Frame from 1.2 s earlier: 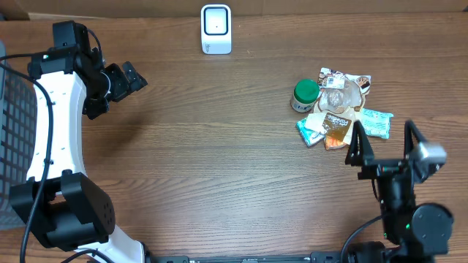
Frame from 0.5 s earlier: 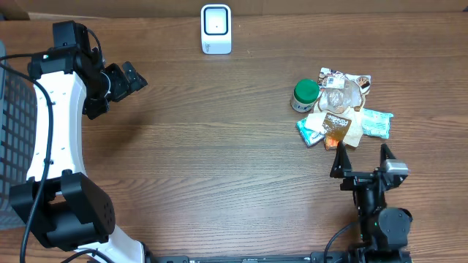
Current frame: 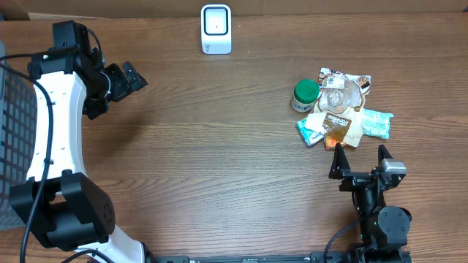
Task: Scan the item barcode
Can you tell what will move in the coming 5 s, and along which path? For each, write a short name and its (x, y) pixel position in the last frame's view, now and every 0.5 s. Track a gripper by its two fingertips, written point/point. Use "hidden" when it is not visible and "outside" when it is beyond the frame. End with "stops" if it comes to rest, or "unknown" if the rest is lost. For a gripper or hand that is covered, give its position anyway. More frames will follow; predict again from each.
robot's left gripper: (110, 107)/(140, 86) (110, 107)/(140, 86) (85, 93)/(127, 74) (70, 112)/(121, 103) (107, 133)/(154, 137) (120, 148)/(163, 152) (125, 152)/(166, 156) stops

